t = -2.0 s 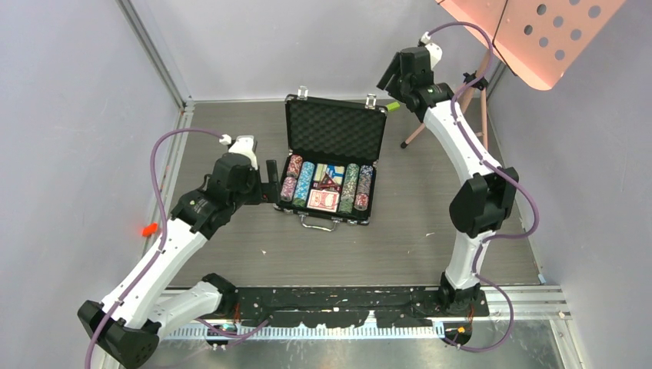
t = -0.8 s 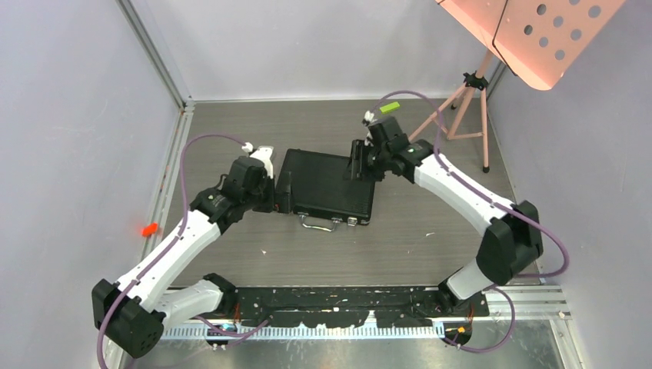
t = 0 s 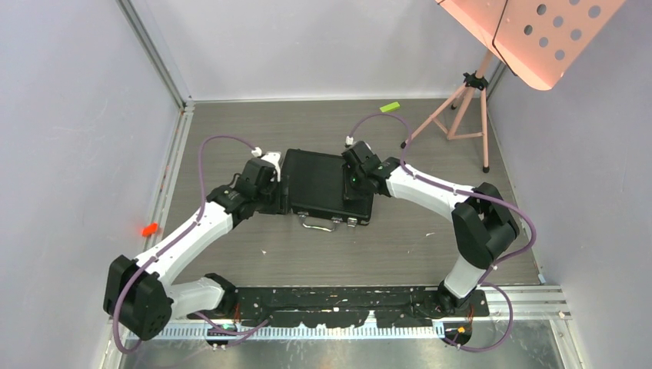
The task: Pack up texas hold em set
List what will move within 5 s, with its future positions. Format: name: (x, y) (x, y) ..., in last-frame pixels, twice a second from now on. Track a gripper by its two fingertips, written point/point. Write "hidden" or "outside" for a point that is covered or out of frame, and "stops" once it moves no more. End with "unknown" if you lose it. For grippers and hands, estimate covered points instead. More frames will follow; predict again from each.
robot's left gripper: (275, 204)/(290, 205) (288, 208)/(288, 208) (287, 210)/(288, 210) (283, 206)/(283, 206) (285, 220)/(286, 220) (286, 221)/(287, 221) (281, 192)/(282, 192) (282, 225)/(282, 225) (279, 218)/(279, 218) (285, 199)/(286, 199) (287, 210)/(288, 210)

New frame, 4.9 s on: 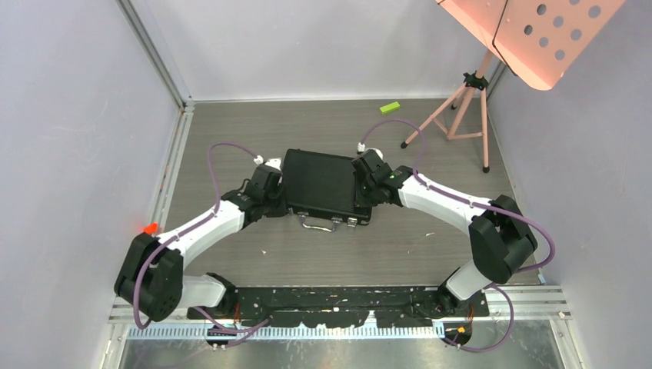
black poker set case: (326, 187) (326, 187) (330, 184) (334, 181) stops
robot's left gripper: (287, 209)/(287, 209) (286, 209)/(287, 209) (289, 205)/(289, 205) (291, 198)/(291, 197) (299, 205)/(299, 205) (291, 209)/(292, 209) (293, 201)/(293, 201) (281, 209)/(282, 208) (314, 194)/(315, 194) (312, 200)/(313, 200) (302, 194)/(302, 194)
robot's right gripper: (356, 203)/(359, 203) (356, 203)/(359, 203) (356, 203)/(359, 203) (357, 202)/(360, 202) (357, 202)/(360, 202) (358, 204)/(360, 204) (357, 204)/(360, 204) (362, 211)/(364, 211) (350, 209)/(350, 209) (351, 231)/(352, 230) (343, 223)/(343, 223)

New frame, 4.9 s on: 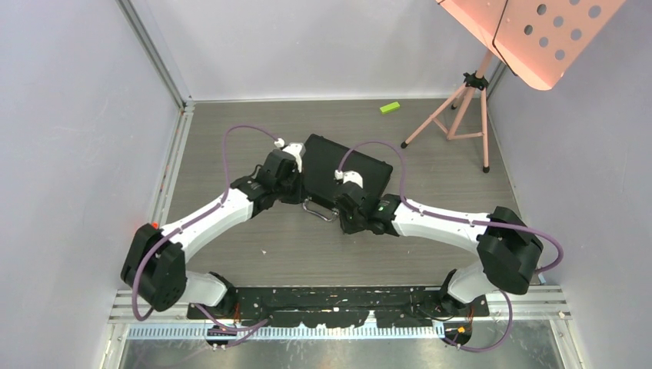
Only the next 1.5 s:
robot's left gripper: (305, 194)/(305, 195) (251, 191)/(280, 189) (231, 192)/(261, 192) (225, 187)/(253, 187)
robot's right gripper: (344, 224)/(344, 224) (380, 184)/(404, 186) (441, 186)/(470, 201) (445, 186)/(469, 198)

